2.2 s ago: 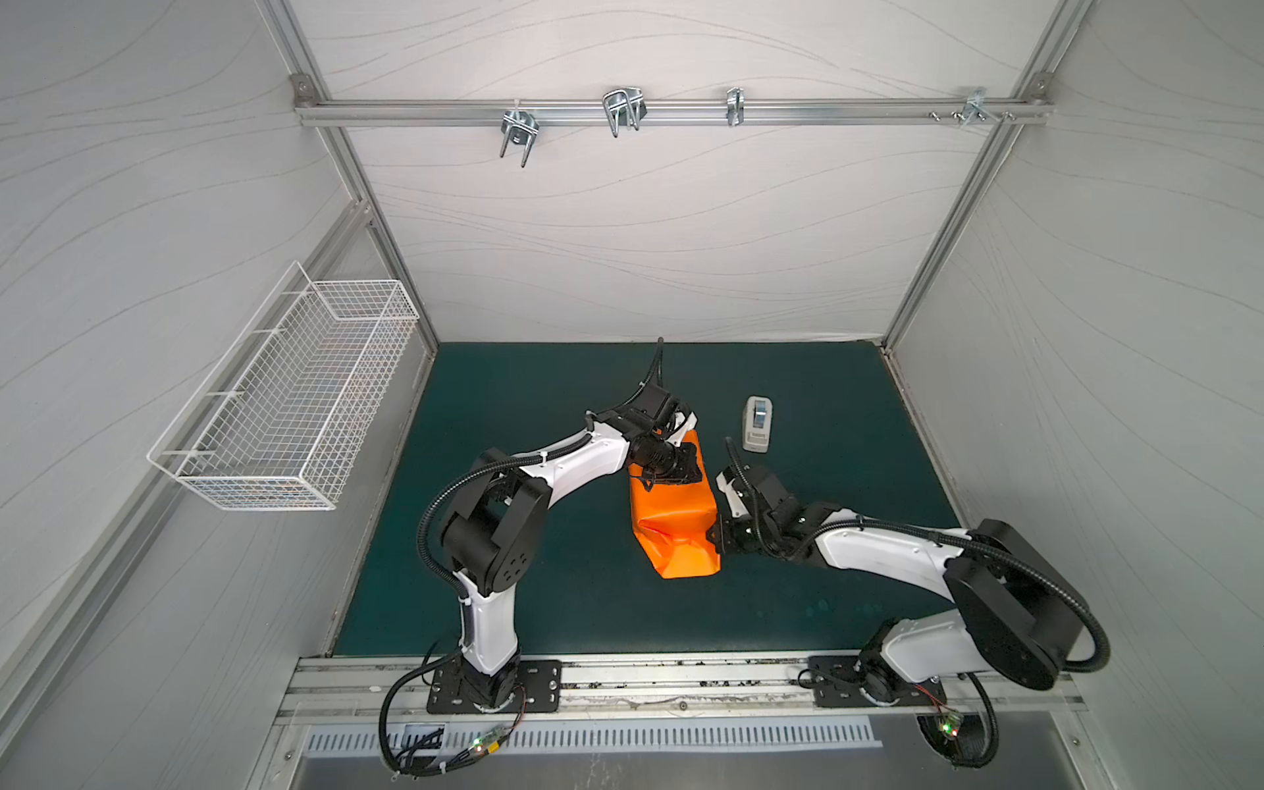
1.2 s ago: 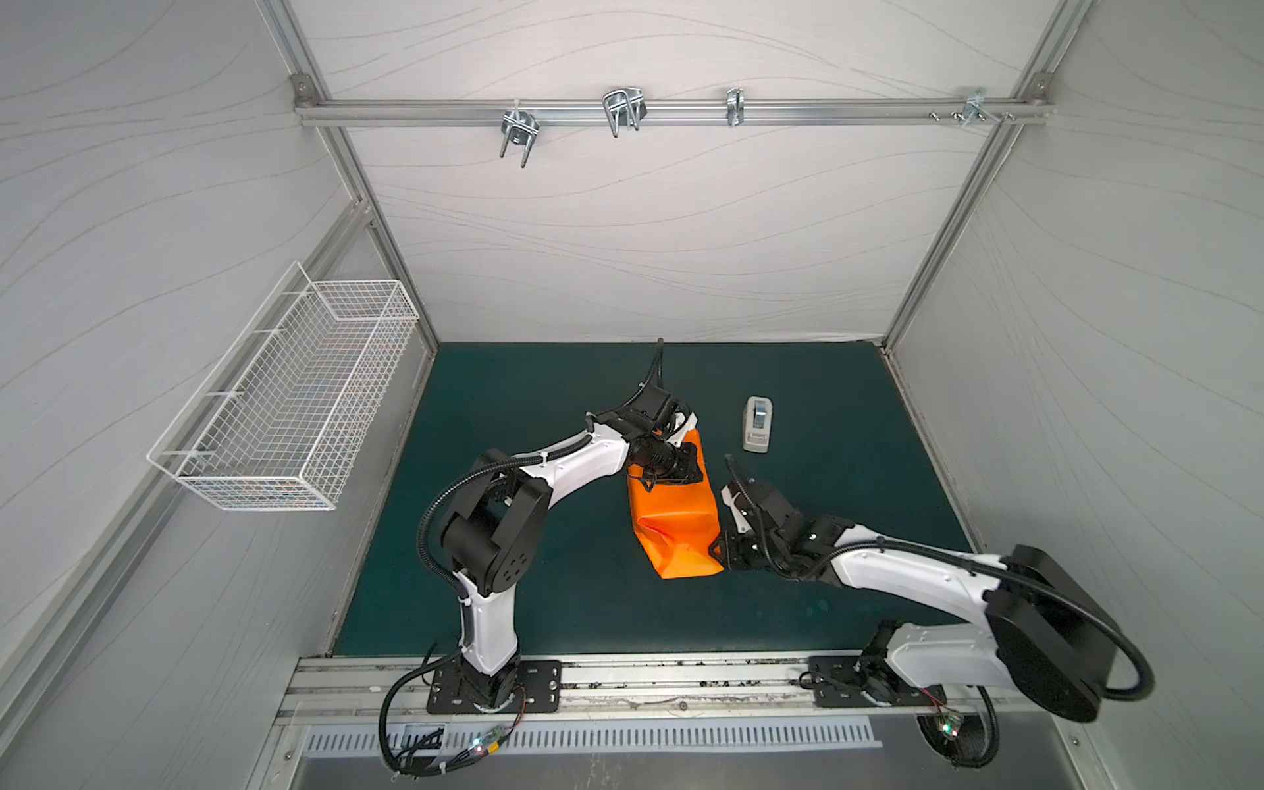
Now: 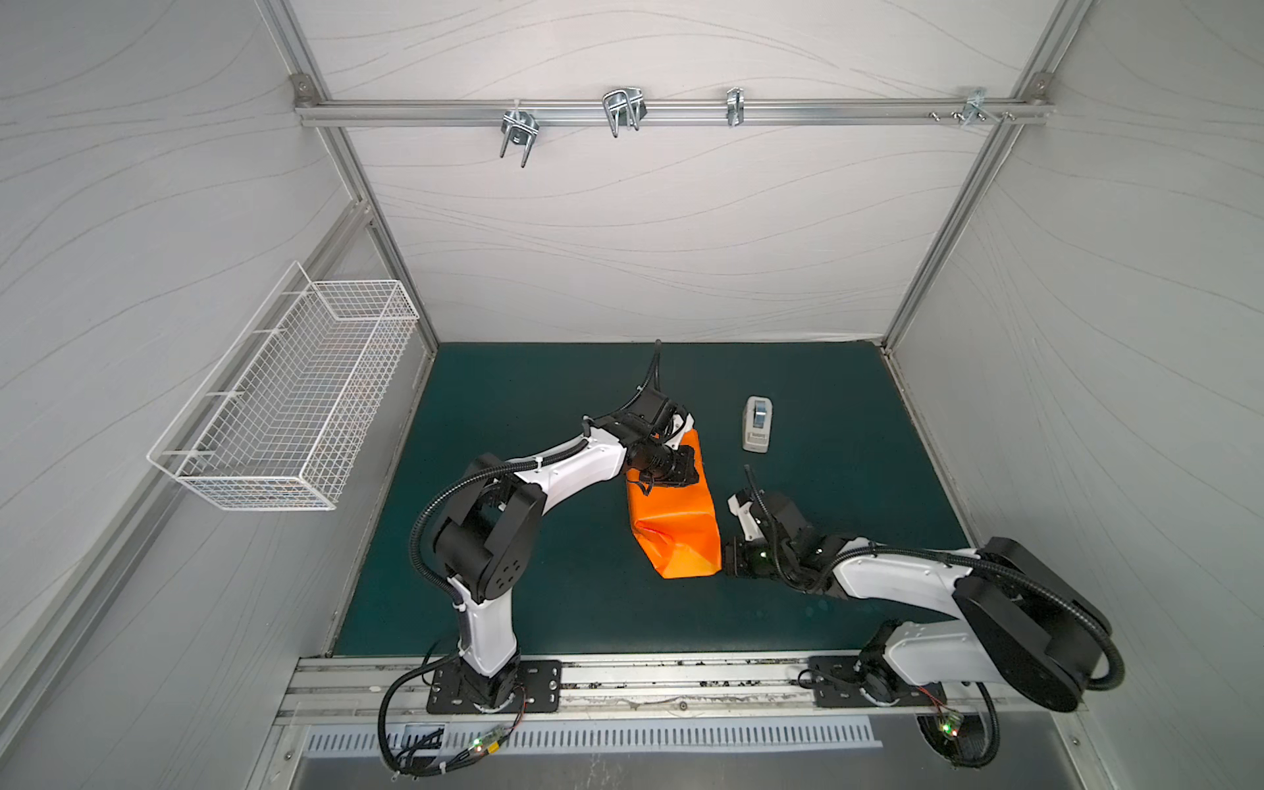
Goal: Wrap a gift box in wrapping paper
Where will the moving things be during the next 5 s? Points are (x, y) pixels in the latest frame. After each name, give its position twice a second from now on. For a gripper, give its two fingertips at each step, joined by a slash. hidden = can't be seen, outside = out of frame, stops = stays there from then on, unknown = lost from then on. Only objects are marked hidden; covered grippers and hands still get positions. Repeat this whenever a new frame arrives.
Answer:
left gripper: (687, 484)/(695, 478) (687, 484)/(695, 478) (687, 484)/(695, 478) (686, 485)/(694, 479) (682, 499)/(690, 493) (681, 511)/(690, 505) stops
right gripper: (723, 567)/(723, 559) (697, 550)/(699, 544) (722, 535)/(723, 528) (708, 516)/(708, 509) (695, 508)/(695, 502) (700, 515)/(700, 509) (700, 522)/(700, 516) (694, 525)/(696, 519) (701, 525)/(703, 519) stops

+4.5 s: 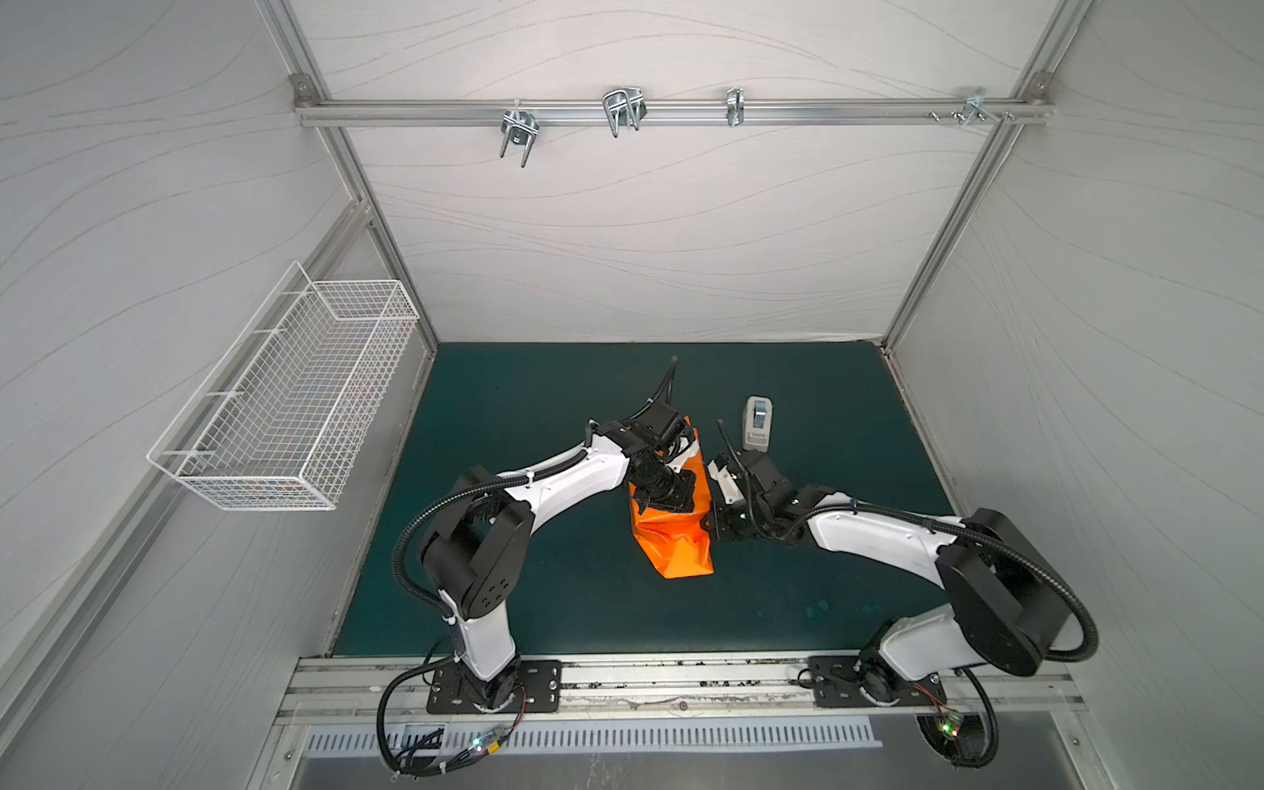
right gripper: (701, 527)/(703, 521) (707, 532)/(708, 525) (713, 537)/(714, 529) (719, 541)/(719, 533) (732, 552)/(733, 545) (711, 552)/(713, 545) (695, 541)/(697, 535) (692, 540)/(694, 534) (689, 539)/(691, 533) stops

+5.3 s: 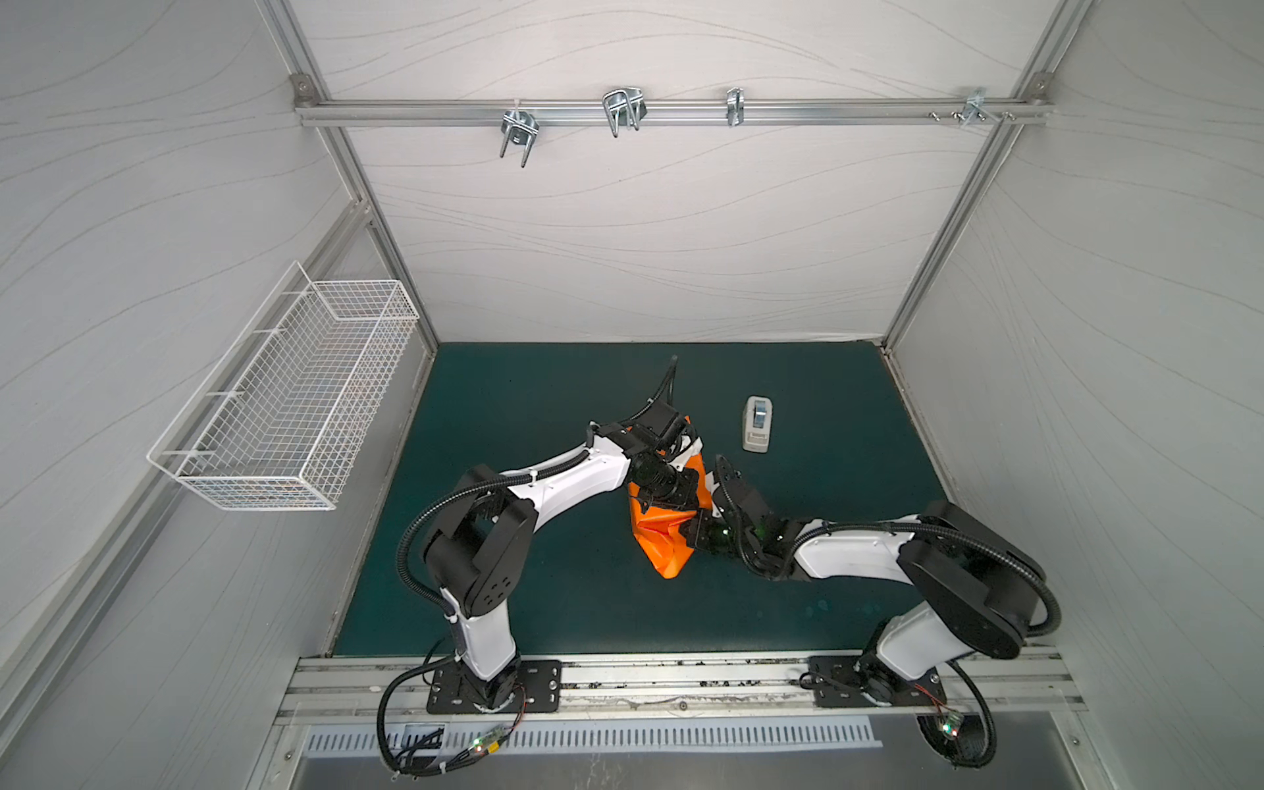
left gripper: (689, 510)/(697, 506) (689, 510)/(699, 506) (669, 518)/(678, 514) (636, 531)/(644, 527) (649, 570)/(655, 564) (664, 557)/(670, 553) (667, 557)/(673, 553) (673, 555)/(679, 549) stops
right gripper: (679, 531)/(681, 525) (681, 534)/(683, 528) (682, 536)/(684, 530) (683, 537)/(685, 531) (683, 537)/(685, 531) (683, 537)/(685, 531) (683, 541)/(685, 535) (681, 543)/(683, 537) (690, 530)/(692, 524) (702, 527)/(704, 521) (705, 552)/(707, 545)

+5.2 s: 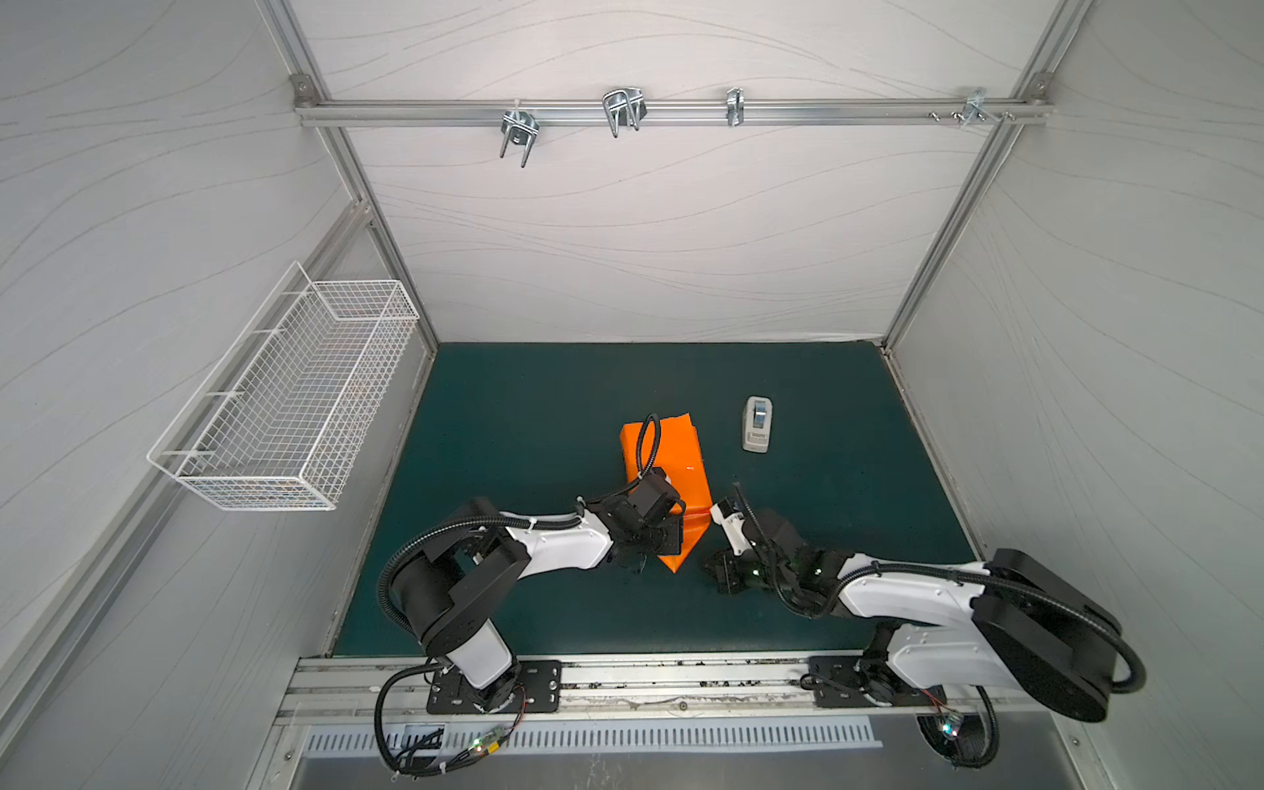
left gripper: (675, 551)/(681, 545) (677, 543)/(683, 538) (678, 535)/(685, 531) (679, 527)/(687, 523) (648, 544)/(654, 539) (625, 555)/(630, 549) (636, 546)/(642, 540) (644, 542)/(650, 536) (637, 535)/(643, 528) (630, 529)/(636, 521) (637, 537)/(642, 529)
right gripper: (703, 569)/(705, 561) (699, 562)/(701, 554) (695, 554)/(697, 548) (691, 547)/(693, 541) (700, 543)/(702, 536) (704, 538)/(705, 530) (687, 532)/(689, 526) (680, 522)/(681, 516) (690, 507)/(691, 500) (701, 491)/(701, 483) (686, 477)/(687, 470)

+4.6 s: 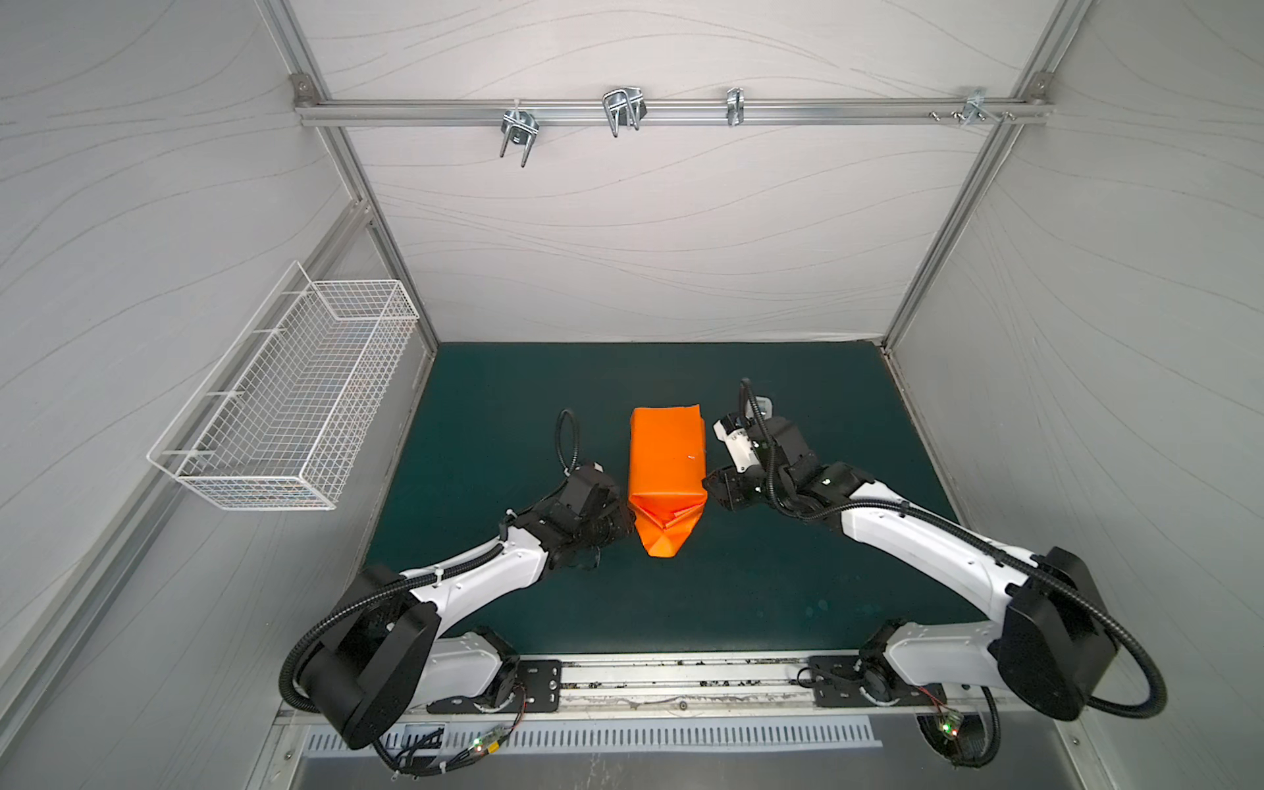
left gripper: (628, 527)/(634, 519) (640, 539)/(644, 531) (650, 531)/(654, 525) (650, 531)/(654, 525) (634, 545)/(638, 539) (634, 545)/(638, 539) (641, 542)/(645, 537) (650, 536)/(654, 530) stops
right gripper: (703, 488)/(703, 480) (681, 474)/(683, 468) (677, 480)/(679, 474) (717, 492)/(719, 484) (687, 553)/(689, 547) (677, 546)/(679, 540) stops

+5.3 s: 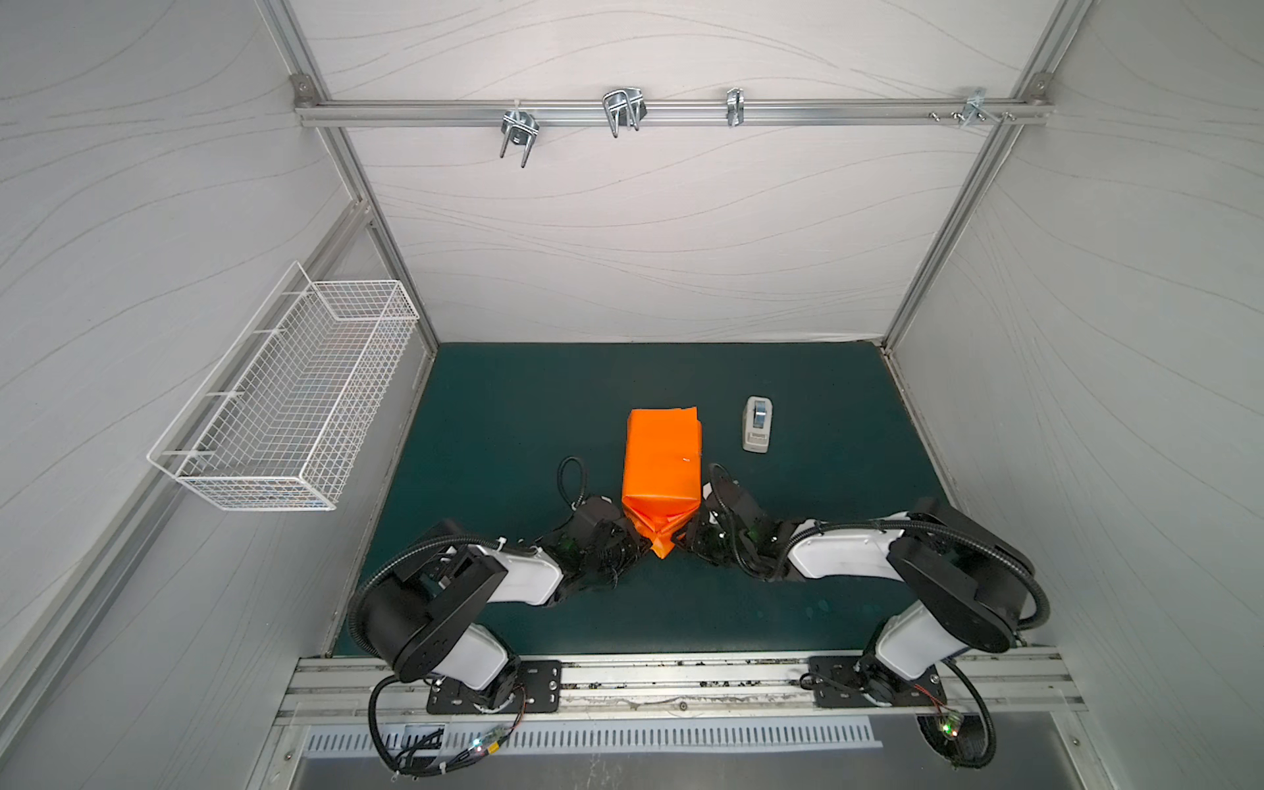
left gripper: (648, 545)/(652, 539) (639, 548)/(643, 542) (624, 548)/(628, 542) (616, 550)/(620, 544) (616, 551)/(620, 545) (620, 549)/(624, 543) (622, 547)/(626, 541) (613, 551)/(617, 545) stops
right gripper: (671, 539)/(673, 533) (678, 541)/(679, 533) (679, 554)/(679, 545) (666, 551)/(666, 543) (652, 545)/(652, 537) stops

